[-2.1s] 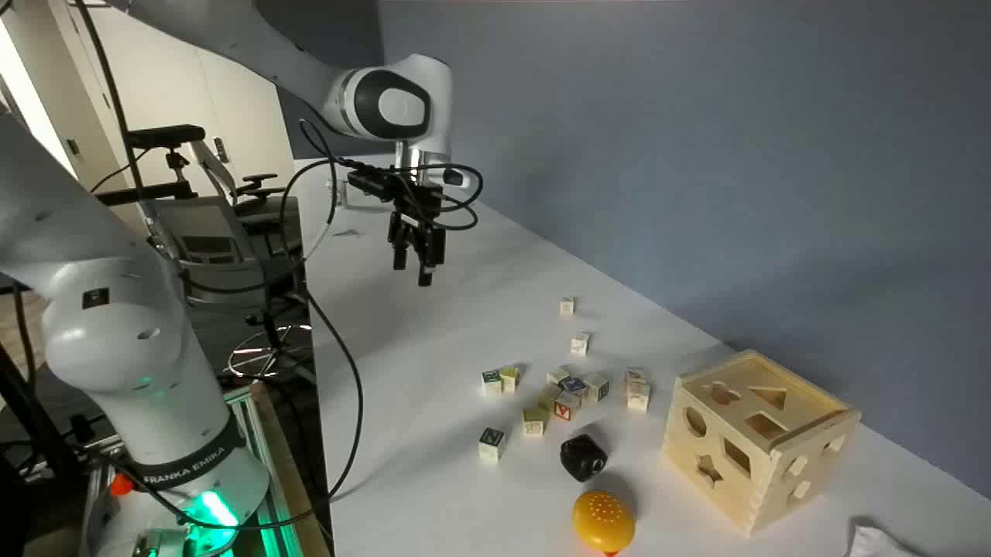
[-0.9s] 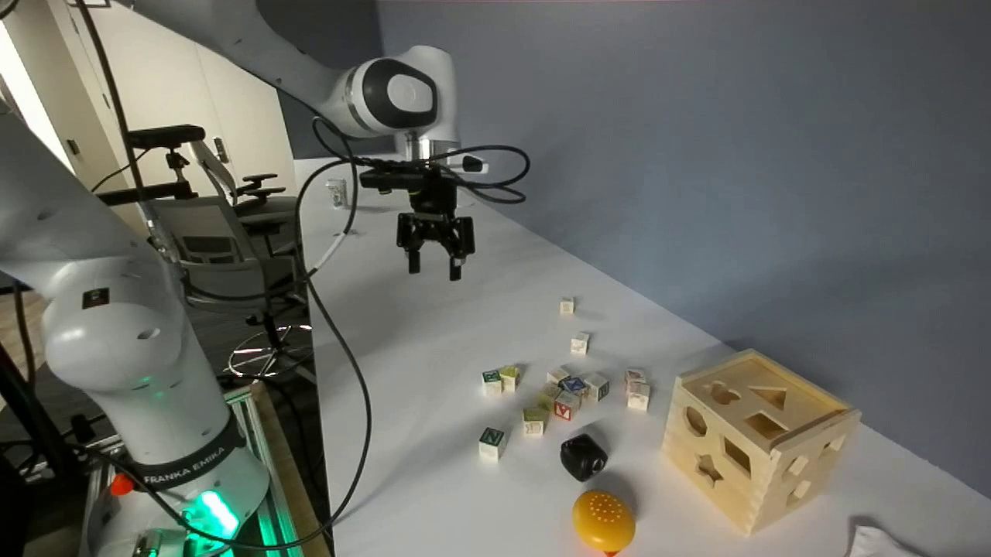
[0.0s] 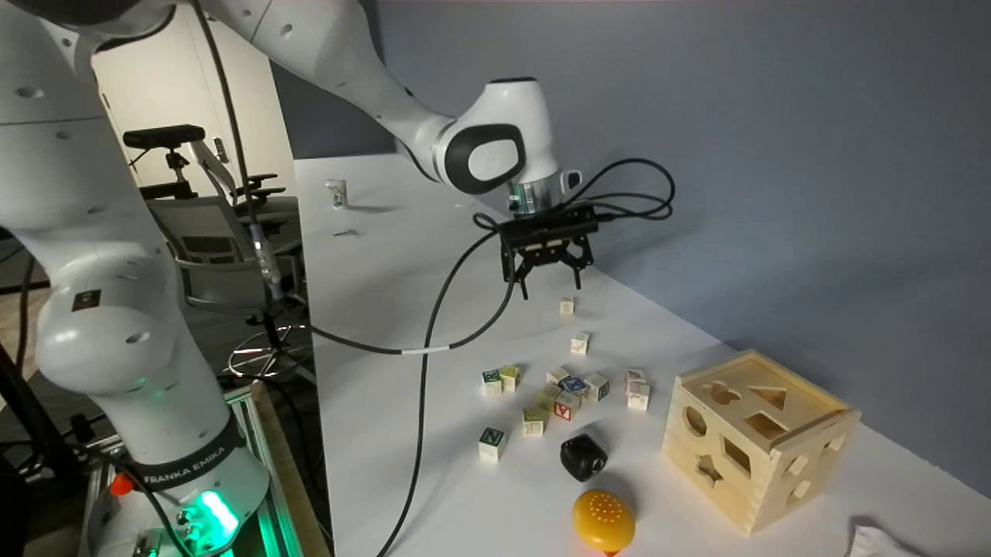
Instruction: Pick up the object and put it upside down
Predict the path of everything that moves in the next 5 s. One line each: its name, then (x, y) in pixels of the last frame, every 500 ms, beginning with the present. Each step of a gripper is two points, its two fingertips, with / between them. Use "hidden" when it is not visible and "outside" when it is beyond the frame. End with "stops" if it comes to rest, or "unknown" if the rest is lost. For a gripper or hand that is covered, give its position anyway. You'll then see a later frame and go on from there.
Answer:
gripper: (576, 287)/(529, 297) (574, 293)/(527, 301) (578, 316)/(530, 315) (584, 329)/(539, 317) (591, 338)/(548, 324) (590, 342)/(547, 327) (601, 350)/(559, 331) stops

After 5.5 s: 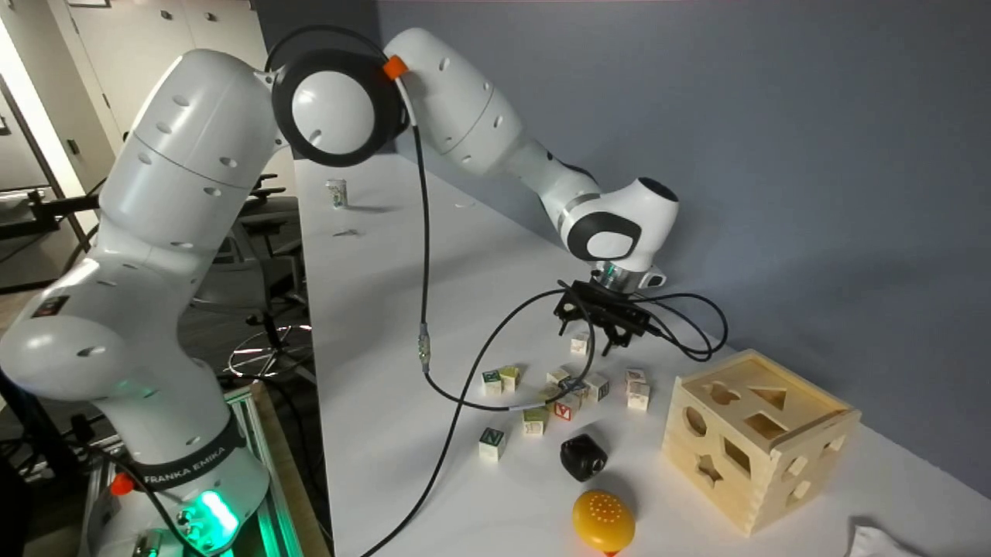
gripper: (602, 355)/(563, 336) (594, 353)/(571, 343) (590, 351)/(573, 343) (588, 351)/(573, 344) (597, 352)/(567, 338) (590, 353)/(559, 335) (598, 356)/(568, 333) (594, 354)/(566, 333) (586, 354)/(564, 338) (586, 351)/(565, 336) (583, 347)/(569, 337)

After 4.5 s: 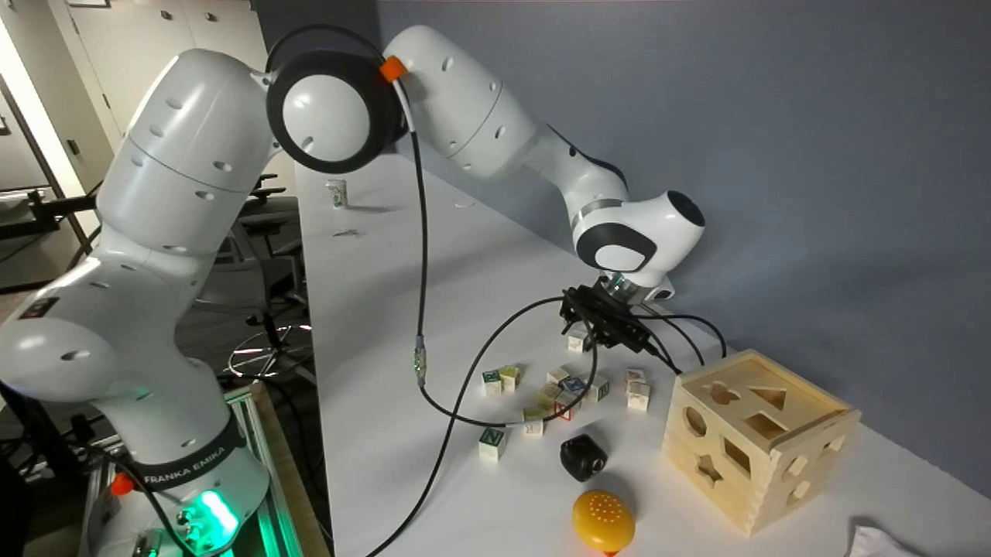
small wooden letter block: (576, 340) (575, 338) (584, 330) (600, 308) (622, 305) (651, 320) (634, 334) (628, 343) (622, 353) stops
gripper: (586, 351)/(565, 336) (583, 347)/(569, 337) (592, 337)/(576, 329) (603, 302)/(586, 301) (627, 302)/(610, 307) (660, 312)/(642, 320) (638, 327)/(622, 334) (632, 336)/(616, 343) (627, 347)/(611, 353) (628, 347)/(607, 355) (625, 333)/(587, 344)

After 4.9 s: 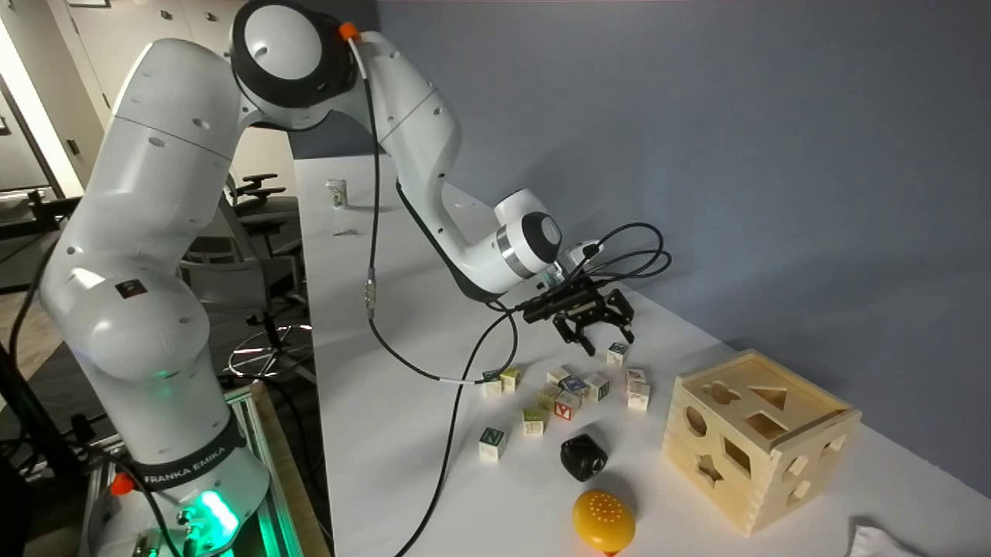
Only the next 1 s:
gripper: (629, 340)/(593, 352) (614, 310)/(573, 311) (588, 310)/(547, 292)

